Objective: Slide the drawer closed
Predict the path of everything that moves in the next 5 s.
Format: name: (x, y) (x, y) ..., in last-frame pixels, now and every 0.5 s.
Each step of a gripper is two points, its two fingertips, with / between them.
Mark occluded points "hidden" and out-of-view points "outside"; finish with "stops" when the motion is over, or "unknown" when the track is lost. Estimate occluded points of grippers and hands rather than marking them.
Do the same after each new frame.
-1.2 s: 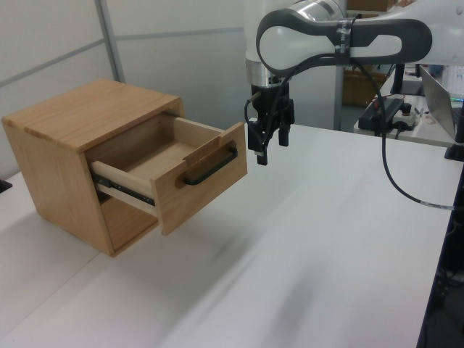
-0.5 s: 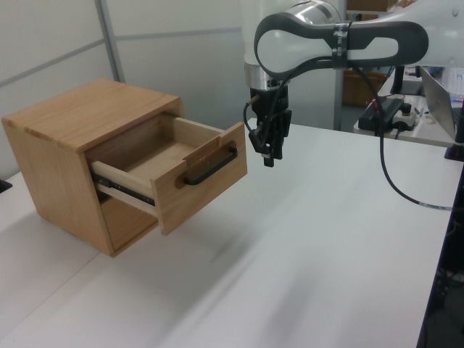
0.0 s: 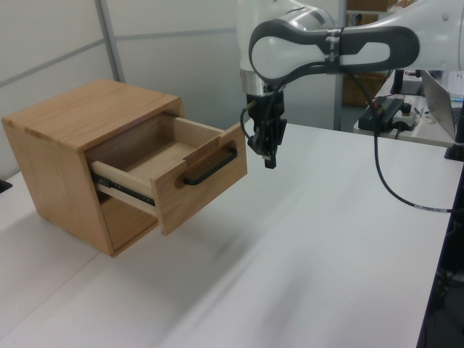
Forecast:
wooden drawer with black handle: (171, 168) (170, 168) (160, 163) (138, 154) (125, 148) (121, 147) (120, 146) (117, 145) (114, 144) stops
gripper: (271, 166)/(271, 167) (246, 183)/(246, 183) (226, 181)/(226, 181) (192, 167)/(192, 167) (176, 153)/(176, 153) (175, 140)/(175, 140) (168, 134)/(168, 134) (159, 126)/(158, 126) (152, 126)/(152, 126) (151, 125)/(151, 126) (170, 123)/(170, 123)

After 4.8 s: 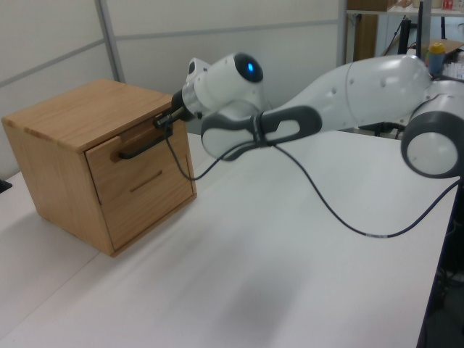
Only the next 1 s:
gripper: (157, 124)/(157, 124) (194, 125)/(193, 125) (242, 134)/(239, 137)

